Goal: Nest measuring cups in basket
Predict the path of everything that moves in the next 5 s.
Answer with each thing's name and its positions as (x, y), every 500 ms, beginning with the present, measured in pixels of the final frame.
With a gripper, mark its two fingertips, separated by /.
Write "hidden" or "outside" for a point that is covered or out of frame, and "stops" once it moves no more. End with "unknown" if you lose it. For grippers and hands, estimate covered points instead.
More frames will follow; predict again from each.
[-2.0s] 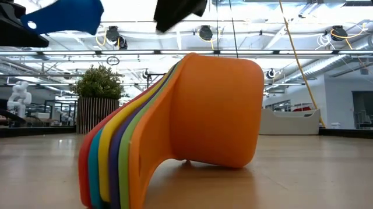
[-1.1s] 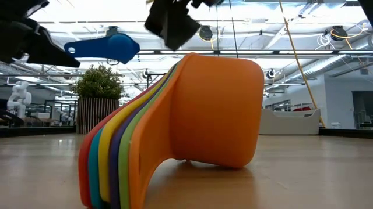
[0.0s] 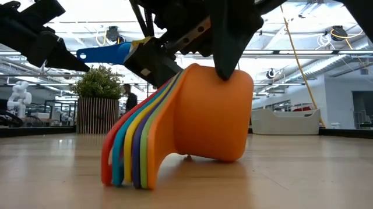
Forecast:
nested stack of multicolored measuring cups: (184, 121) (189, 119) (178, 114) (166, 114) (159, 117) stops
small blue measuring cup: (115, 54) (116, 56) (116, 58) (117, 43) (126, 18) (147, 4) (163, 13) hidden hidden (143, 13) (151, 44)
robot's left gripper: (89, 69)/(89, 69) (89, 69)/(89, 69) (88, 73)/(88, 73) (87, 61)/(87, 61) (98, 37)/(98, 37) (109, 27)/(109, 27) (122, 16)/(122, 16) (127, 6)/(127, 6) outside (112, 8)/(112, 8) (111, 57)/(111, 57)
robot's right gripper: (231, 81)/(182, 109) (209, 106)/(190, 114) (189, 99)/(183, 101) (164, 106)/(164, 106) (163, 110)/(166, 110) (181, 32)/(190, 46) (248, 16)/(251, 28) (275, 4)/(277, 16) (282, 1)/(281, 13) outside/(288, 5) outside/(288, 3)

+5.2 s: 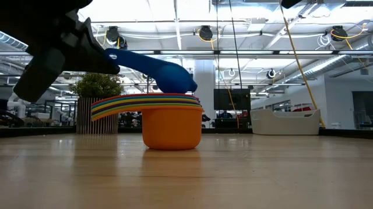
small blue measuring cup: (159, 71) (149, 82) (149, 82) (149, 82) (148, 81) (148, 83) (147, 86) (147, 89) (147, 92) stops
robot's left gripper: (118, 70)/(117, 70) (113, 75)/(110, 82) (94, 93)/(84, 106) (95, 54)/(88, 66) (105, 68)/(97, 80) (102, 62)/(93, 75) (100, 65)/(94, 74) (89, 81)/(84, 86) (88, 84)/(67, 100) (92, 73)/(75, 90) (88, 104)/(83, 109)
robot's right gripper: outside/(285, 5) outside/(284, 5) outside/(284, 5) outside/(279, 7) outside/(273, 7) outside/(273, 7) outside/(268, 10) outside/(267, 9) outside/(268, 9) outside/(262, 8) (277, 4)/(269, 19)

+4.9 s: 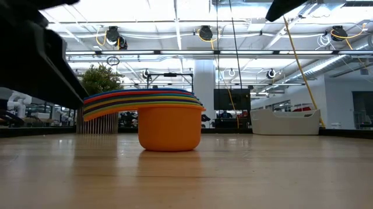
small blue measuring cup: (147, 95) (153, 88) (152, 91) (152, 93) (153, 93) (152, 93) (152, 93) (148, 94) stops
robot's left gripper: (87, 98)/(79, 105) (97, 106)/(99, 108) (106, 74)/(108, 66) (125, 96)/(127, 93) (127, 86)/(128, 81) (137, 102)/(132, 98) (135, 105)/(129, 95) (120, 106)/(110, 90) (119, 98)/(115, 84) (119, 91)/(126, 75) (124, 112)/(128, 110)

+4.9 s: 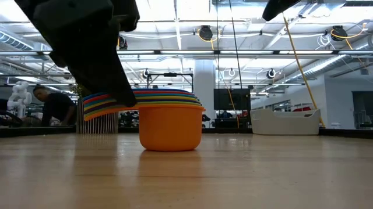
nested stack of multicolored measuring cups: (156, 118) (160, 118) (168, 117) stops
small blue measuring cup: (147, 94) (150, 94) (159, 95) stops
robot's left gripper: (124, 106)/(129, 102) (125, 113)/(130, 114) (134, 114)/(136, 116) (124, 98)/(114, 99) (73, 76)/(37, 104) (96, 70)/(72, 123) (77, 81)/(66, 104) (70, 57)/(66, 72) (81, 60)/(80, 75) (84, 61)/(84, 76) (84, 62)/(84, 76)
robot's right gripper: (280, 6)/(266, 18) (277, 5)/(264, 18) (274, 1)/(262, 15) outside/(248, 4) outside outside (118, 3)/(130, 21) (142, 73)/(134, 77) (144, 91)/(131, 93) (143, 115)/(133, 108) (134, 112)/(133, 106)

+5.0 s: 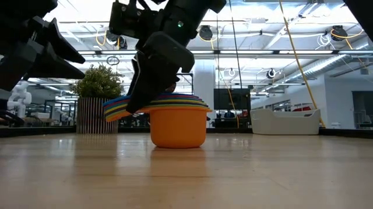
nested stack of multicolored measuring cups: (168, 118) (168, 118) (168, 118) (168, 118) (168, 118) (168, 118) (169, 118) (169, 114) (176, 98) (196, 63) (217, 54)
small blue measuring cup: (157, 98) (159, 98) (159, 98) (159, 98) (159, 98) (159, 98) (160, 97) (161, 92) (168, 77) (188, 48) (211, 41)
robot's left gripper: (84, 62)/(84, 76) (90, 64)/(84, 82) (95, 76)/(75, 117) (127, 80)/(112, 121) (139, 82)/(133, 125) (150, 99)/(138, 138) (144, 96)/(139, 123) (143, 102)/(141, 111) (146, 90)/(145, 98) (167, 59)/(168, 64) (195, 37)/(197, 42)
robot's right gripper: (134, 112)/(133, 106) (128, 67)/(132, 74) outside/(142, 21) outside outside outside outside outside (223, 48)/(218, 40) (249, 19)/(250, 8) outside

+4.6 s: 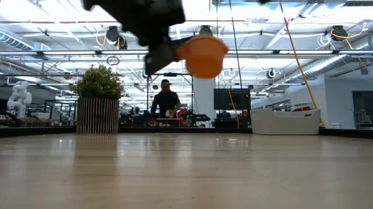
nested stack of multicolored measuring cups: (200, 56) (222, 53) (243, 49) (247, 50) (245, 51) (246, 52) (256, 51) (263, 51) (261, 57) (259, 62) (255, 69)
small blue measuring cup: (192, 42) (215, 41) (238, 39) (241, 40) (240, 42) (241, 43) (250, 41) (257, 40) (255, 44) (253, 49) (251, 55)
robot's left gripper: (176, 54)/(177, 59) (200, 40)/(201, 44) (222, 50)/(223, 54) (221, 52)/(223, 56) (224, 48)/(226, 51) (223, 55)/(226, 59) (228, 57)/(230, 61) (234, 54)/(237, 58) (232, 56)/(234, 61) (231, 55)/(232, 60) (232, 53)/(233, 58)
robot's right gripper: (258, 5)/outside (291, 3)/(290, 3) (268, 16)/(273, 11) (254, 23)/(260, 13) (264, 10)/(271, 3) (261, 19)/(270, 13) (269, 22)/(271, 13) (252, 28)/(254, 24) (239, 45)/(244, 34) (241, 56)/(244, 49) (244, 58)/(245, 55)

